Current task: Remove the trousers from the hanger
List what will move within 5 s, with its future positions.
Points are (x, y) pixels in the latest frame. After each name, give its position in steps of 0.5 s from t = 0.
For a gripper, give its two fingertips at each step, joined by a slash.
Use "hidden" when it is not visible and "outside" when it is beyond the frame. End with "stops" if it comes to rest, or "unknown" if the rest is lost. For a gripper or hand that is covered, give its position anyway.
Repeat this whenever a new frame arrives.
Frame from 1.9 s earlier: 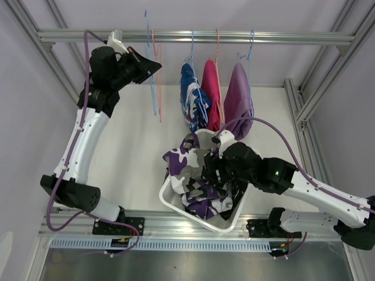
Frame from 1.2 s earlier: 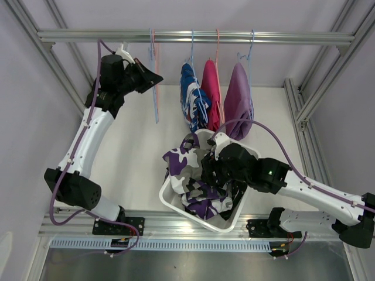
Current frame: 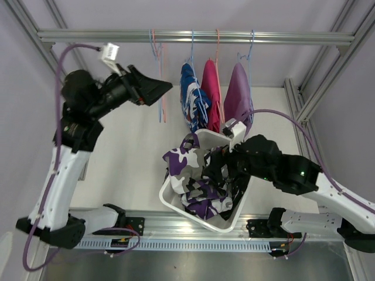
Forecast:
light blue wire hanger: (158, 79) (155, 79) (157, 79) (153, 79) (154, 79) (156, 79) (154, 79) (152, 79) (150, 78) (151, 75) (151, 75)
pink wire hanger: (162, 79) (158, 79) (161, 79) (157, 79) (158, 79) (159, 79) (158, 79) (153, 79) (150, 78) (150, 75) (150, 74)
blue patterned trousers: (194, 98) (194, 98) (194, 97) (193, 91) (194, 92) (195, 93) (188, 91) (163, 107) (155, 125) (152, 129) (152, 129)
light blue wire hanger: (196, 82) (196, 82) (195, 82) (193, 81) (191, 79) (189, 78) (177, 80) (153, 101) (143, 120) (140, 125) (140, 125)
robot's left gripper: (158, 81)/(172, 83) (193, 81)/(207, 80) (205, 78)/(211, 76) (208, 84)/(208, 84) (207, 80)/(207, 80) (210, 73)/(210, 73) (188, 83)/(188, 83) (163, 104)/(163, 104) (148, 120)/(148, 120) (147, 125)/(147, 125) (146, 124)/(146, 124)
robot's right gripper: (204, 170)/(221, 156) (217, 167)/(234, 153) (226, 171)/(243, 157) (230, 175)/(247, 162) (231, 177)/(248, 164) (231, 176)/(249, 164) (226, 173)/(244, 160) (207, 164)/(226, 151) (181, 162)/(198, 147) (159, 162)/(173, 145) (144, 156)/(158, 138)

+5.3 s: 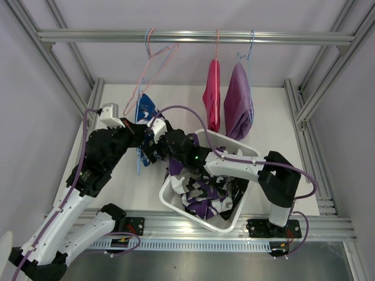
blue patterned trousers: (152, 129) (152, 129) (152, 128) (155, 128) (158, 129) (160, 136) (161, 127) (162, 118) (190, 121) (227, 127) (247, 136)
light blue wire hanger: (139, 125) (139, 125) (140, 125) (141, 124) (143, 123) (146, 121) (145, 119) (144, 117) (147, 118) (150, 120) (152, 122)
pink wire hanger: (216, 82) (214, 82) (216, 82) (215, 82) (215, 82) (216, 82) (216, 82) (216, 82) (218, 82) (221, 81) (224, 80)
robot's right gripper: (144, 149)/(158, 133) (144, 144)/(159, 129) (146, 133)/(152, 127) (146, 131)/(151, 127) (154, 125)/(158, 122) (154, 121)/(158, 118) (151, 103)/(154, 100) (153, 84)/(157, 82) (163, 78)/(167, 76) (228, 93)/(232, 91) (258, 133)/(261, 131)

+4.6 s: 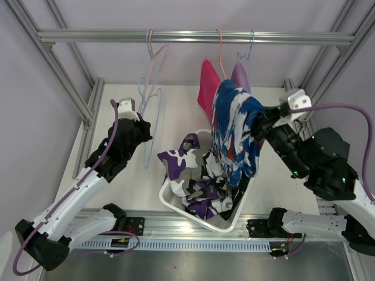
blue patterned trousers: (237, 129) (250, 138) (264, 148) (248, 161) (222, 171) (216, 177) (214, 177) (213, 177) (211, 180) (208, 182) (207, 183)
robot's right gripper: (243, 105)/(246, 103) (258, 138)/(261, 136) (283, 135)/(286, 133) (255, 136)/(258, 135) (196, 163)/(198, 161) (189, 181)/(190, 179) (185, 191)/(197, 173) (194, 182)/(194, 182) (190, 191)/(190, 191) (189, 194)/(189, 194) (196, 173)/(199, 170)

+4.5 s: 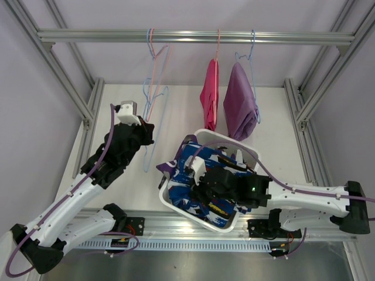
light blue wire hanger: (154, 122) (155, 123) (156, 124) (161, 127) (161, 121) (161, 95) (161, 79) stops
robot's left gripper: (153, 125)/(153, 125) (153, 125)/(153, 125) (154, 125)/(154, 125) (159, 128)/(159, 128) (160, 129)/(160, 129) (163, 92)/(163, 92) (159, 74)/(159, 74) (161, 79)/(161, 79) (160, 80)/(160, 80) (152, 90)/(158, 89) (147, 86)/(160, 85)
robot's right gripper: (189, 194)/(189, 194) (196, 173)/(199, 170) (205, 176)/(207, 173) (203, 183)/(203, 183) (202, 168)/(210, 161) (212, 169)/(222, 159) (212, 172)/(223, 161) (215, 175)/(225, 164) (217, 177)/(227, 166) (216, 178)/(228, 165) (218, 178)/(231, 164)

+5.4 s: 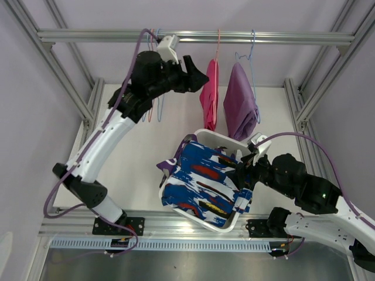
pink trousers: (209, 95) (211, 96) (211, 96) (211, 94) (217, 92) (218, 93) (213, 91) (204, 87) (188, 89) (169, 101) (164, 119)
pink wire hanger: (216, 82) (218, 82) (218, 82) (218, 81) (219, 80) (219, 79) (215, 76) (203, 69) (182, 74) (159, 93) (150, 112)
robot's left gripper: (194, 78)/(208, 79) (219, 88)/(231, 87) (228, 88)/(234, 87) (232, 89)/(235, 89) (232, 90)/(232, 90) (231, 87)/(231, 87) (226, 83)/(226, 83) (214, 74)/(214, 74) (194, 78)/(194, 78) (169, 101)/(169, 101) (155, 121)/(155, 121)
robot's right gripper: (226, 172)/(240, 159) (226, 172)/(241, 159) (227, 172)/(242, 160) (227, 173)/(242, 161) (228, 174)/(243, 161) (228, 174)/(243, 162) (228, 174)/(243, 162) (228, 174)/(243, 162) (226, 174)/(241, 162) (217, 171)/(232, 159) (194, 161)/(208, 149)

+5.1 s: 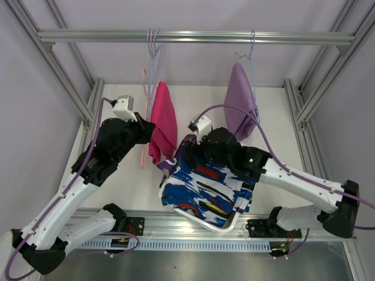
light blue wire hanger: (152, 78) (152, 78) (147, 77) (142, 76) (141, 75) (149, 76) stops
pink wire hanger: (154, 78) (154, 78) (149, 77) (143, 76) (142, 75) (151, 76) stops
light blue wire hanger: (154, 79) (153, 79) (148, 77) (143, 76) (142, 75) (151, 76) stops
pink trousers: (163, 124) (162, 127) (158, 126) (155, 125) (154, 124) (160, 126) (159, 126) (157, 125) (156, 124) (158, 124) (161, 125)
pink wire hanger: (147, 117) (147, 120) (144, 119) (140, 118) (139, 117) (146, 119) stops
robot's left gripper: (154, 124)/(154, 124) (154, 127)/(154, 127) (151, 125)/(151, 125) (144, 123)/(144, 123) (141, 123)/(141, 123) (152, 125)/(152, 125) (152, 125)/(152, 125) (149, 124)/(149, 124) (148, 123)/(148, 123) (152, 123)/(152, 123) (152, 123)/(152, 123)
robot's right gripper: (183, 157)/(197, 145) (155, 149)/(170, 135) (154, 144)/(170, 131) (149, 140)/(165, 128) (144, 141)/(159, 131) (160, 140)/(175, 132) (155, 140)/(170, 131) (150, 135)/(166, 126) (149, 130)/(164, 124) (154, 127)/(157, 125) (157, 127)/(160, 126)

